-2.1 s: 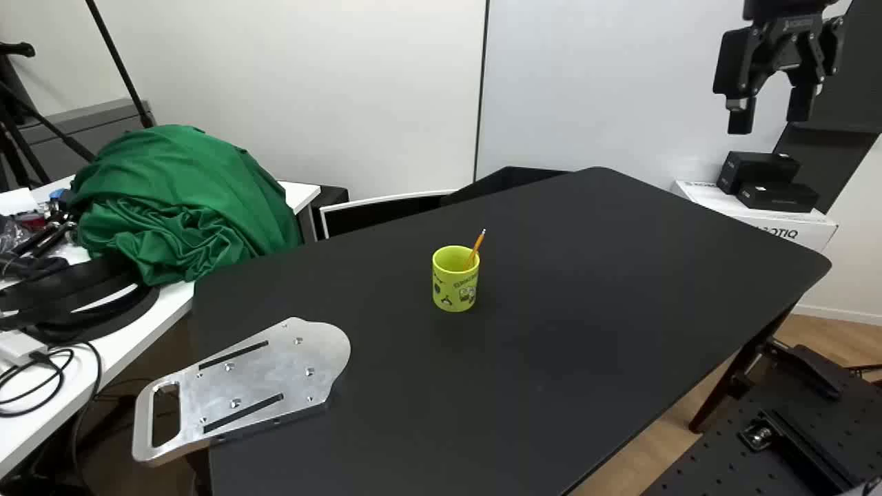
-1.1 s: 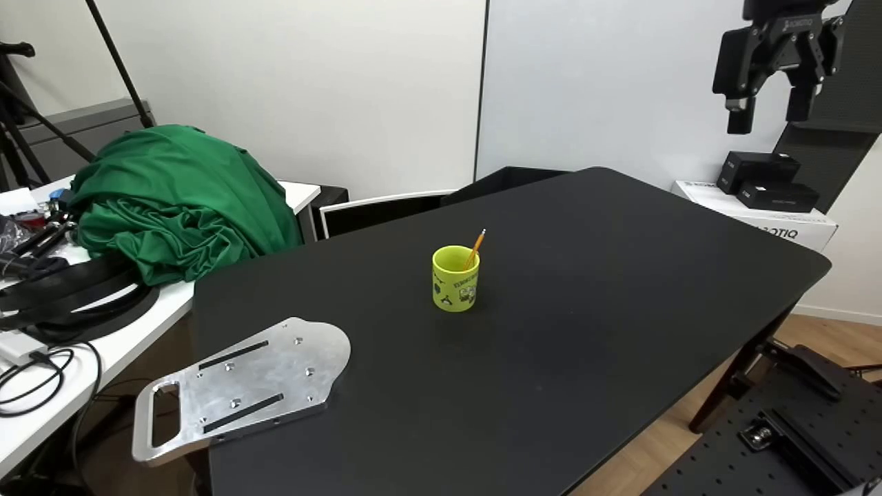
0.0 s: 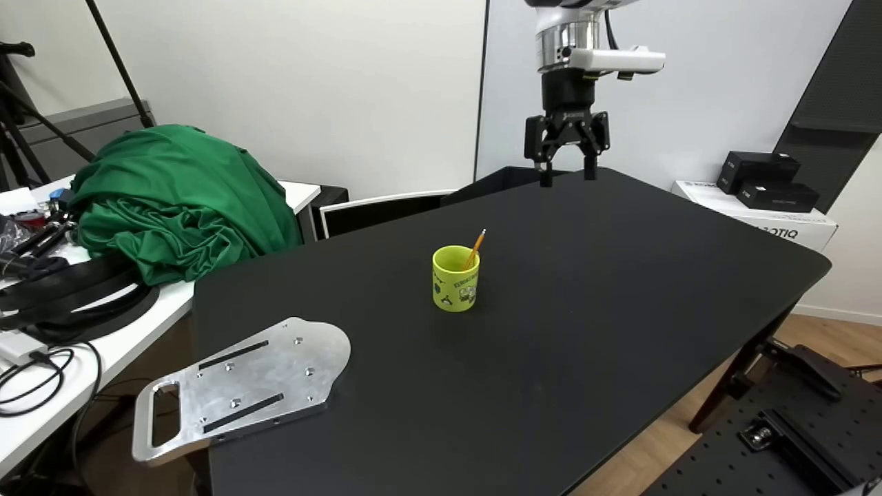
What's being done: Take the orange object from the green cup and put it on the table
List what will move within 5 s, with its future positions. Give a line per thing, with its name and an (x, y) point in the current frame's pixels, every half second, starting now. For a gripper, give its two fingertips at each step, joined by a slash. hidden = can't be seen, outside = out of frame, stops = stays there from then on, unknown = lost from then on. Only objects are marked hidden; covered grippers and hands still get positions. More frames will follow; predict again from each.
gripper: (588, 180)/(547, 187) (559, 227)/(519, 226) (536, 251)/(493, 245) (512, 248)/(469, 238) (503, 241)/(462, 228) (503, 251)/(460, 234) (502, 247)/(458, 229) (512, 242)/(470, 222) (508, 249)/(466, 229) (503, 254)/(462, 232) (503, 255)/(463, 233)

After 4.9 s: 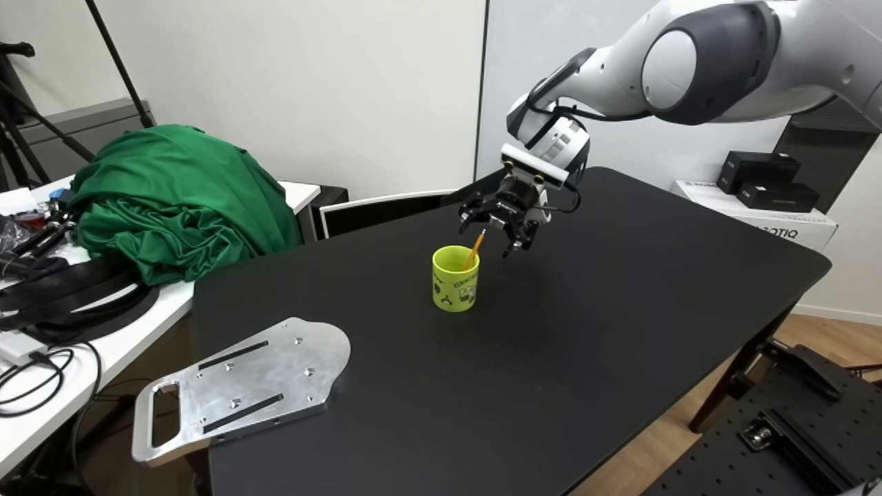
orange hex key: (466, 265) (466, 265) (466, 265) (466, 265) (466, 265) (466, 265) (466, 256) (465, 228) (470, 201) (490, 189) (510, 200)
gripper: (503, 256)/(463, 234) (501, 251)/(465, 231) (486, 250)/(471, 241) (479, 247)/(474, 244) (492, 249)/(469, 237) (481, 244)/(477, 242) (481, 235)/(477, 233) (483, 207)/(479, 204) (486, 170)/(482, 168) (504, 168)/(500, 166) (520, 187)/(516, 187)

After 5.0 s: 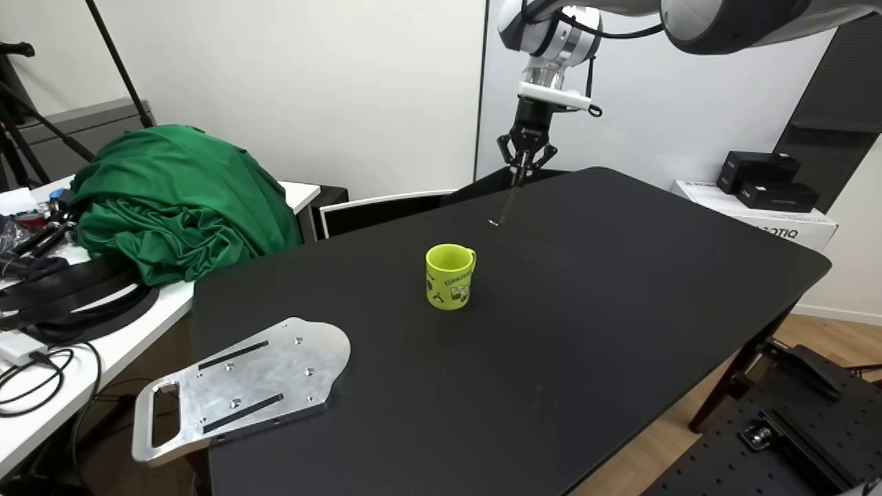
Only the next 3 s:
orange hex key: (510, 200) (515, 206) (530, 230) (545, 246) (548, 254) stops
gripper: (520, 187)/(516, 187) (523, 204)/(519, 203) (540, 237)/(537, 237) (557, 260)/(553, 260) (557, 267)/(553, 267) (550, 268)/(545, 268) (557, 257)/(531, 256)

